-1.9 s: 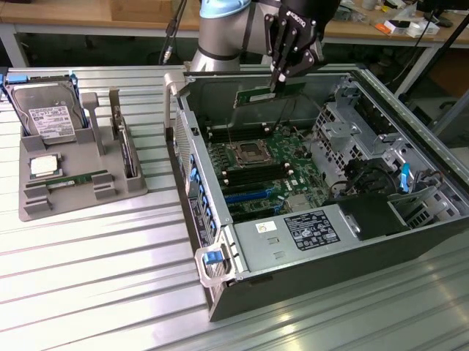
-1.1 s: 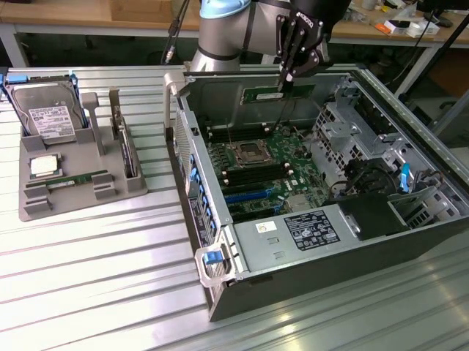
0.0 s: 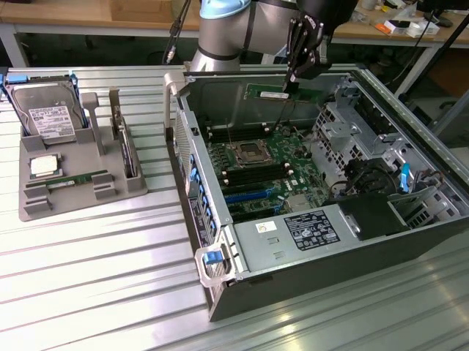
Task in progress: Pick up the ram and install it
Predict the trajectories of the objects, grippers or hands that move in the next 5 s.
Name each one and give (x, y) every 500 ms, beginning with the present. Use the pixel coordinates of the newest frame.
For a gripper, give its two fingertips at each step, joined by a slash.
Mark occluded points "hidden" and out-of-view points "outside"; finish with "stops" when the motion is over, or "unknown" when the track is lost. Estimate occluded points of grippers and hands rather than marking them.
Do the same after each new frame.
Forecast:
green RAM stick: (284, 94) (296, 94) (312, 94) (323, 93) (328, 93) (328, 93) (328, 94) (327, 95) (327, 96) stops
gripper: (289, 89)/(289, 90) (299, 89)/(299, 90) (317, 88)/(317, 89) (332, 88)/(332, 89) (333, 88)/(334, 89) (333, 88)/(334, 89) (333, 88)/(334, 89) (332, 89)/(333, 90) (331, 90)/(332, 92) (330, 93)/(331, 94) (330, 94)/(330, 95)

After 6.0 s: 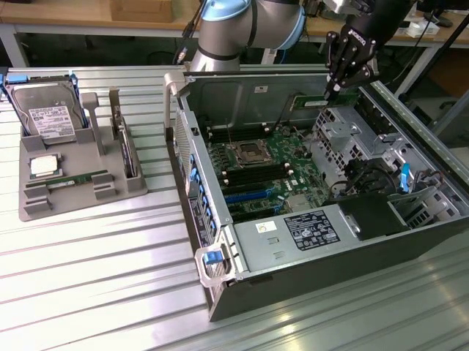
green RAM stick: (325, 102) (324, 103) (323, 104) (323, 105) (322, 106) (322, 107) (321, 108) (320, 110) (319, 112) stops
gripper: (328, 96)/(329, 98) (328, 98)/(328, 99) (327, 99)/(328, 100) (326, 100)/(327, 101) (326, 101)/(327, 102) (325, 103)/(326, 104) (325, 104)/(325, 105) (324, 105)/(325, 106) (323, 107)/(324, 108) stops

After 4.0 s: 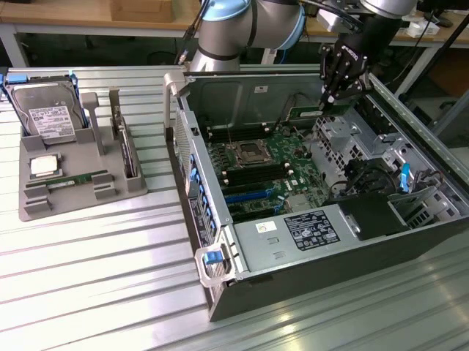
green RAM stick: (319, 112) (318, 113) (318, 114) (317, 116) (317, 116) (316, 117) (315, 119) (314, 121) (314, 122) stops
gripper: (323, 107)/(324, 108) (322, 108)/(323, 110) (322, 110)/(323, 111) (322, 110)/(322, 112) (321, 111)/(322, 113) (321, 113)/(321, 114) (320, 114)/(321, 115) (320, 116)/(320, 117) (319, 117)/(320, 118) stops

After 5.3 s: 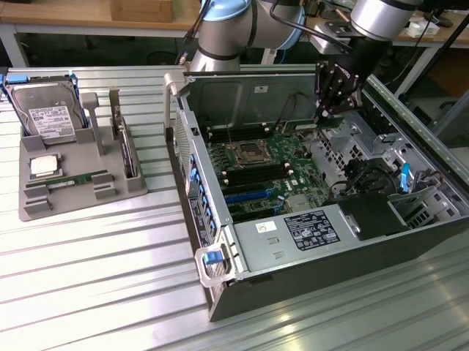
green RAM stick: (313, 125) (312, 126) (310, 127) (308, 128) (305, 129) (304, 130) (304, 131) (303, 131) stops
gripper: (318, 120)/(319, 121) (316, 122)/(317, 123) (314, 122)/(315, 123) (311, 123)/(312, 124) (309, 124)/(310, 125) (308, 125)/(309, 126) (308, 126)/(308, 127) stops

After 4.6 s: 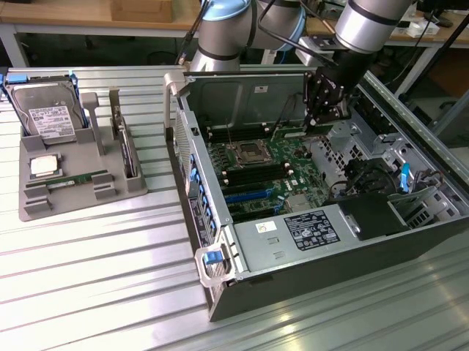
green RAM stick: (302, 133) (301, 134) (300, 135) (299, 136) (298, 136) (296, 137) (295, 138) (294, 139) stops
gripper: (306, 129)/(307, 130) (306, 129)/(307, 130) (305, 130)/(305, 132) (303, 131)/(304, 132) (300, 132)/(301, 133) (299, 133)/(299, 134) (298, 134)/(299, 135) (298, 135)/(298, 136) stops

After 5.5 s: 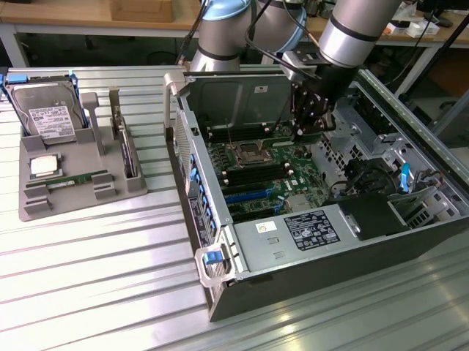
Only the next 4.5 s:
green RAM stick: (290, 142) (289, 143) (284, 144) (281, 147) (278, 150) (274, 156) (270, 160) (265, 167) (263, 170) (262, 171)
gripper: (294, 138)/(295, 139) (293, 139)/(293, 140) (288, 140)/(289, 141) (285, 142)/(286, 143) (283, 145)/(283, 146) (279, 151)/(279, 153) (274, 157)/(275, 158) (269, 162)/(270, 163) (267, 166)/(268, 167) (266, 168)/(266, 169)

